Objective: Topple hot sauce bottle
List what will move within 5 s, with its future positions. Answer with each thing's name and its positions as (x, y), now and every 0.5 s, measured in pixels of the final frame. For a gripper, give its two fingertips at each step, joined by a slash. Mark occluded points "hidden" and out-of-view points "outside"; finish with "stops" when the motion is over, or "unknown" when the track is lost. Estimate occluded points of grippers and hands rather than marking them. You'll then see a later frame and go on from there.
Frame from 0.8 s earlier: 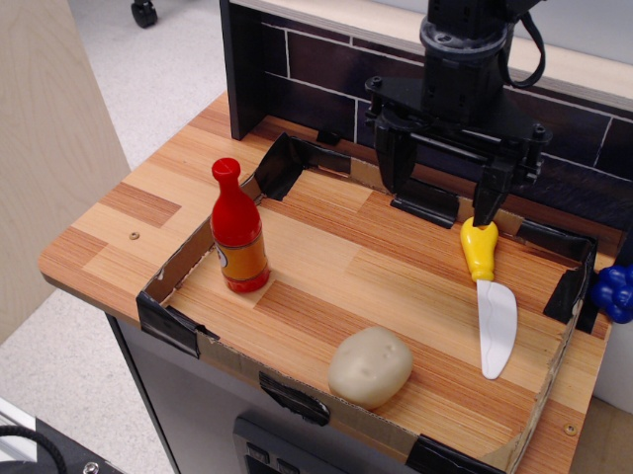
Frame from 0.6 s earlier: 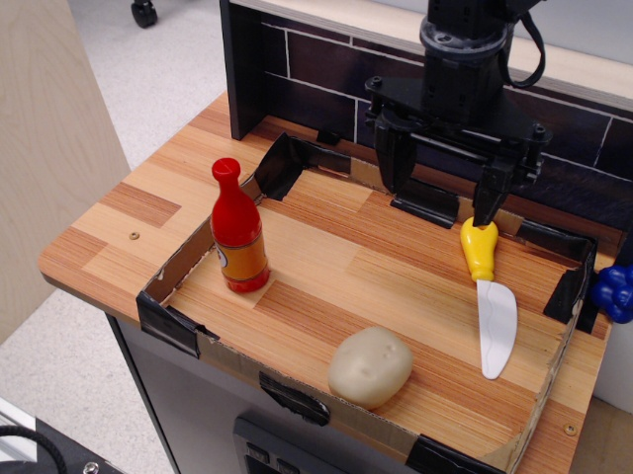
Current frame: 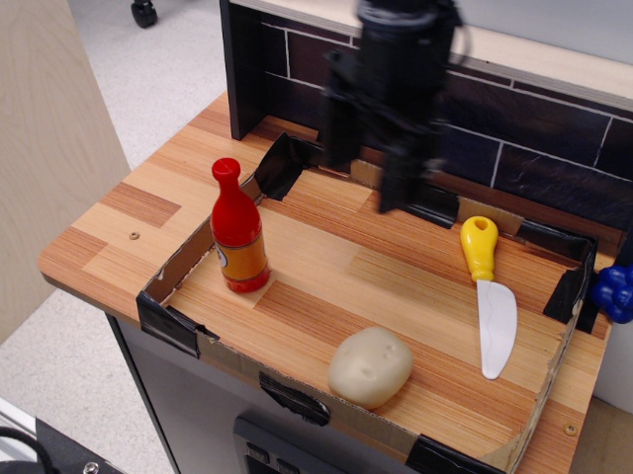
red hot sauce bottle: (238, 233) (238, 233) (238, 233) (238, 233) (237, 230) (239, 238) (238, 262) (242, 272) (240, 279) stops
black robot gripper: (336, 166)/(392, 209) (272, 148)/(301, 202) (237, 157)/(258, 211) (226, 171)/(242, 211) (224, 174)/(235, 190) (244, 170)/(268, 193) (284, 209)/(306, 232) (311, 240)/(329, 264) (303, 243)/(329, 276) (286, 217)/(320, 250) (274, 192)/(313, 221)

